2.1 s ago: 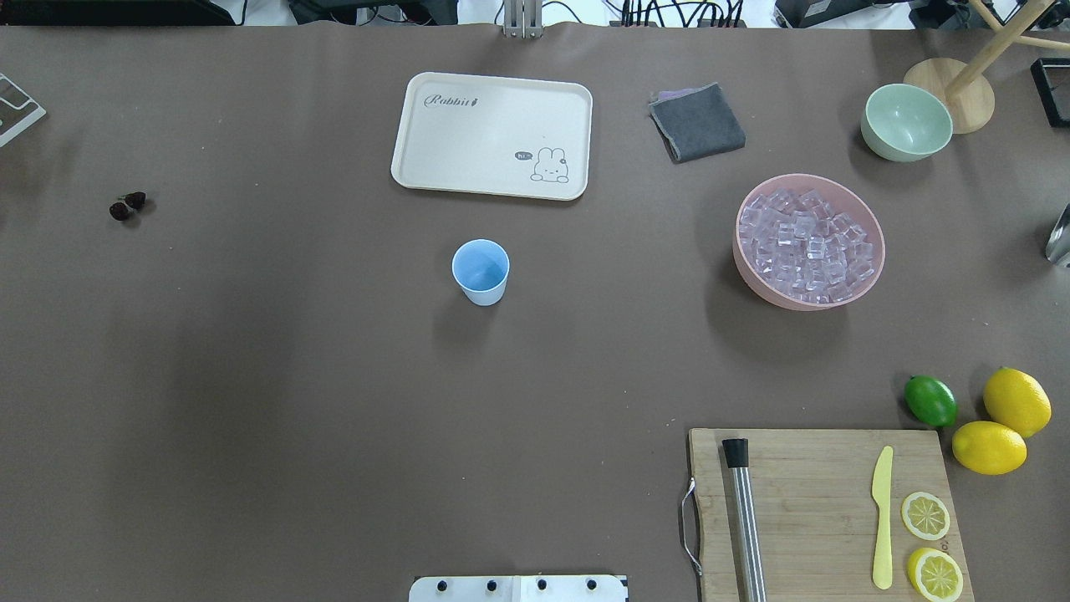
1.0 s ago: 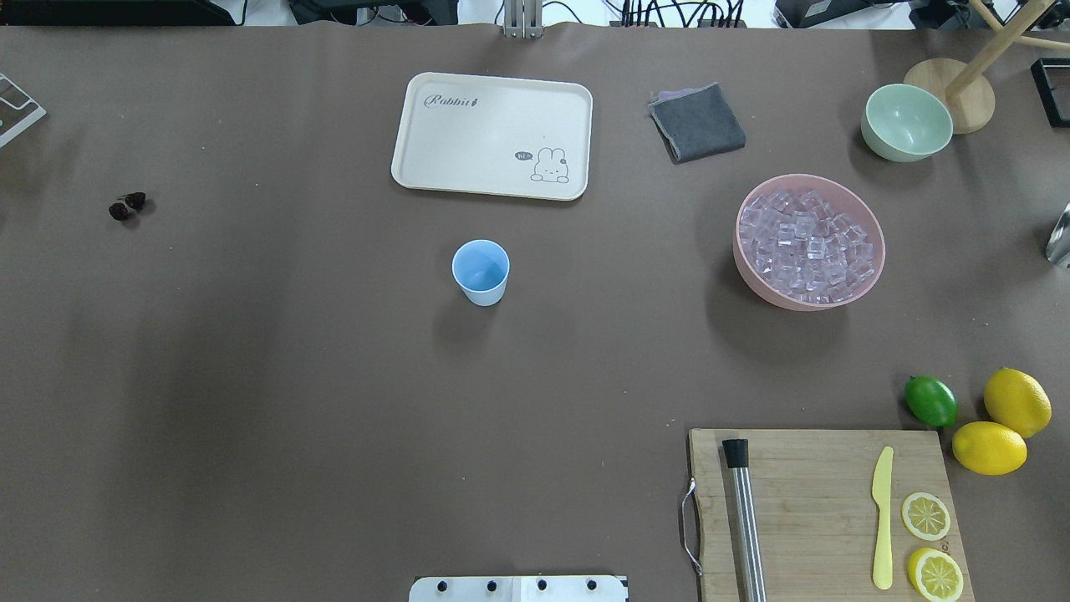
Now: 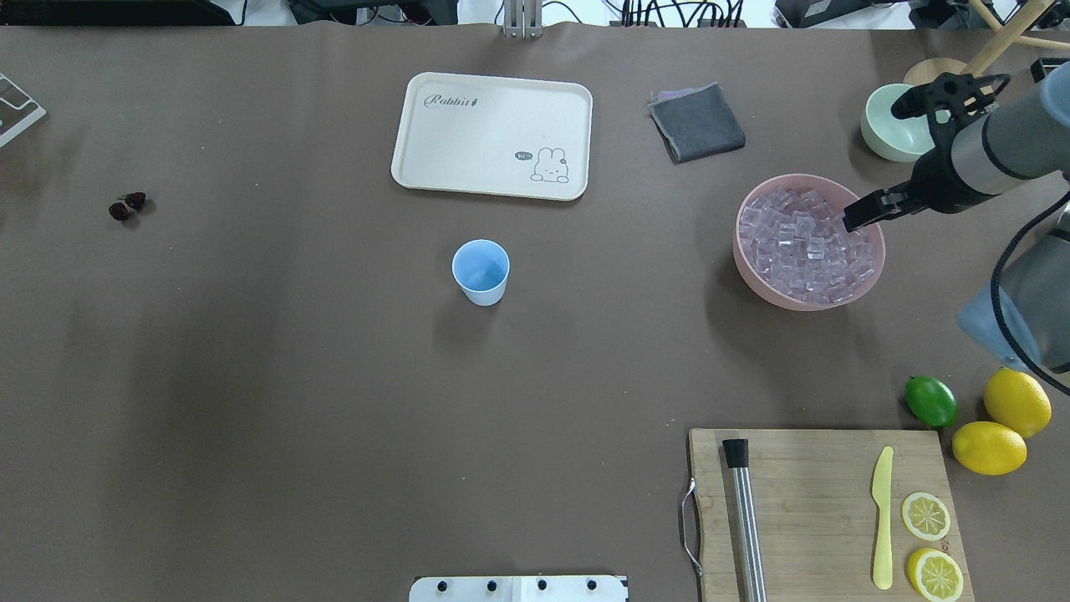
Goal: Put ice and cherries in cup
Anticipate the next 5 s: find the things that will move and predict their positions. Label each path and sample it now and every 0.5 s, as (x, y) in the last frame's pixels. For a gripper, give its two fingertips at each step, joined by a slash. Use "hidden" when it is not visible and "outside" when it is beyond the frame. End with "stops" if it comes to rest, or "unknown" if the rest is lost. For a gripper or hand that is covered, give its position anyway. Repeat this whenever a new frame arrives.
clear ice cube: (791, 249) (791, 249) (790, 249) (789, 249) (785, 235) (778, 211) (697, 209) hidden hidden (480, 279) (480, 279)
robot's right gripper: (832, 226)/(889, 209) (795, 249)/(852, 238) (792, 269)/(838, 256) (793, 262)/(830, 250) (799, 246)/(814, 242) (789, 218)/(804, 214) (672, 212)/(690, 211) (516, 229)/(533, 231) (475, 236)/(498, 239) (490, 233)/(553, 239) (685, 227)/(753, 219)

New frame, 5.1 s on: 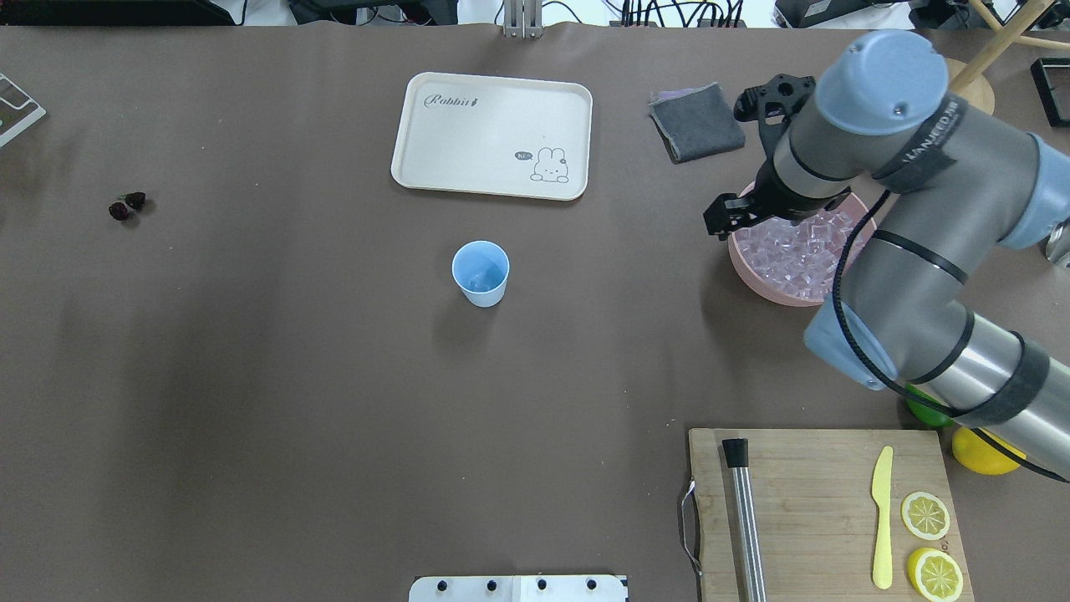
clear ice cube: (782, 269) (782, 269) (784, 269) (784, 273) (784, 272) (761, 248) (729, 223) (572, 216) hidden (473, 276) (472, 276)
robot's right gripper: (714, 230)/(781, 218) (789, 251)/(847, 232) (797, 264)/(850, 246) (791, 275)/(837, 258) (796, 272)/(824, 261) (790, 243)/(820, 233) (683, 219)/(717, 213) (498, 218)/(531, 220) (470, 237)/(503, 240) (486, 236)/(553, 242) (730, 235)/(799, 227)

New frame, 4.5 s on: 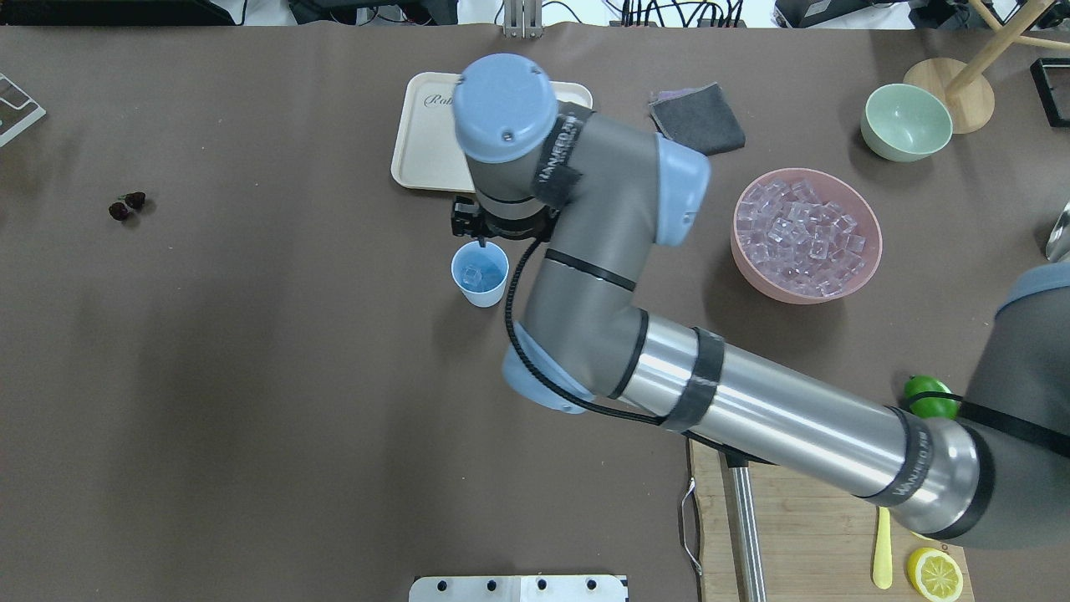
robot's left gripper: outside outside (38, 168)/(99, 175) (58, 175)/(116, 193) (83, 196)/(138, 216) (82, 192)/(135, 214) (87, 197)/(128, 213) (98, 205)/(117, 213) (92, 202)/(123, 215) (97, 208)/(124, 219) (113, 210)/(127, 216)
robot's right gripper: (493, 236)/(560, 241) (741, 234)/(809, 225) (1025, 201)/outside outside outside outside outside outside outside outside outside

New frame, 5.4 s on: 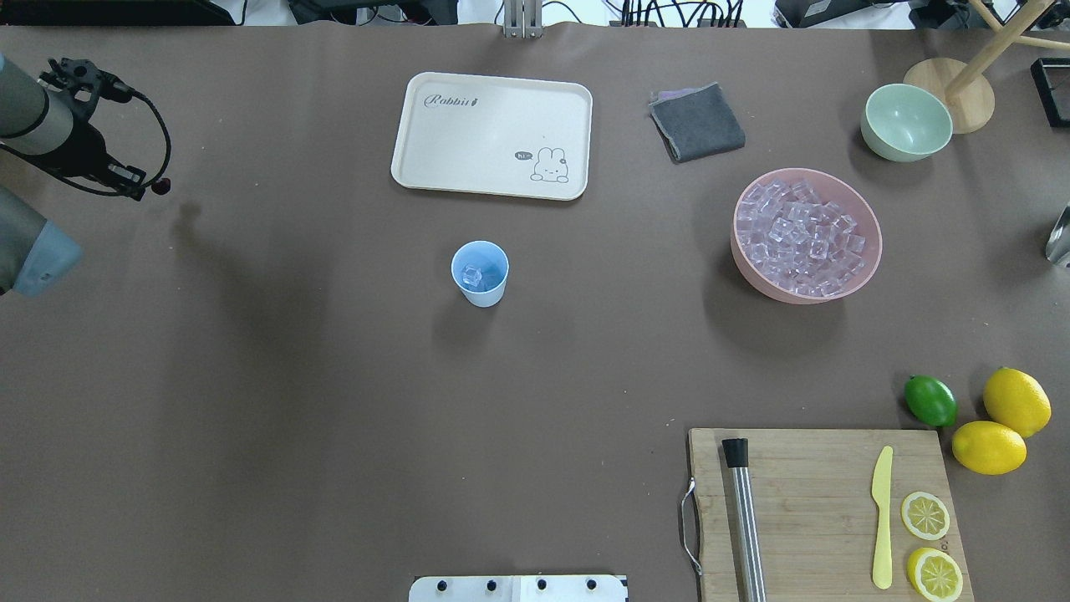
pair of dark cherries: (154, 187) (251, 190) (419, 254) (472, 271) (486, 268) (490, 265) (490, 272) stops
robot's left gripper: (129, 194)/(137, 197) (215, 189)/(224, 190) (403, 278)/(413, 276) (468, 313)/(478, 311) (472, 300)/(482, 298) (468, 277)/(479, 275) (444, 274)/(493, 266) (299, 211)/(363, 201) (50, 179)/(113, 179) outside outside

